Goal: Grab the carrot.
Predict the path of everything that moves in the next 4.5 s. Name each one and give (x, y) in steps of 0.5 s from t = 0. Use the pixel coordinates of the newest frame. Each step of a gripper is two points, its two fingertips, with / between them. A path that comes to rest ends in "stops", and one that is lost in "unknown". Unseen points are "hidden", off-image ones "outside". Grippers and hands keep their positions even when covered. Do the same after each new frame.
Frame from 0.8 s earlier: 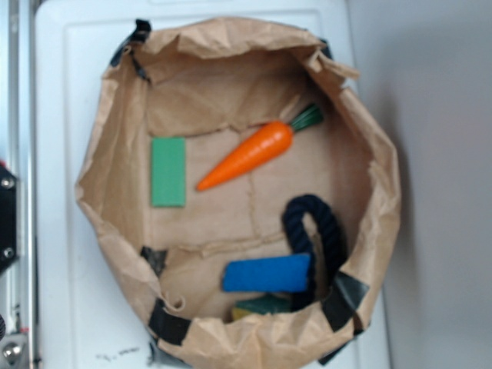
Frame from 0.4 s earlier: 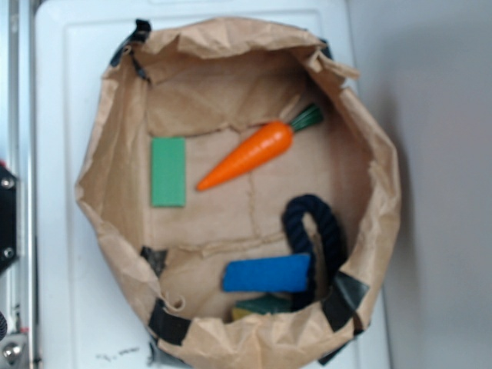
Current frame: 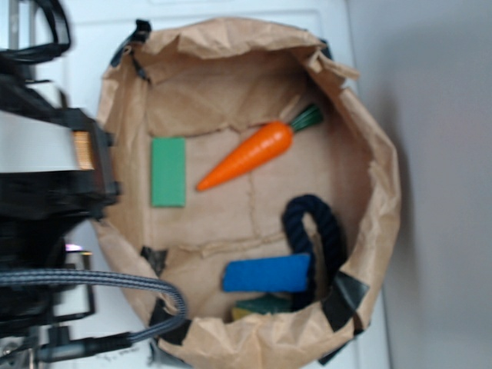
orange toy carrot: (258, 149) hidden hidden (258, 149) (258, 149) (259, 150) (264, 158) (272, 173) (276, 187) (280, 198)
black robot gripper: (31, 127)/(27, 246) (198, 123)/(194, 242) (230, 126)/(225, 244) (252, 141)/(247, 249) (252, 108)/(243, 206) (256, 101)/(247, 190) (267, 130)/(263, 188) (276, 153)/(278, 189) (286, 166)/(286, 204) (294, 177)/(294, 216)

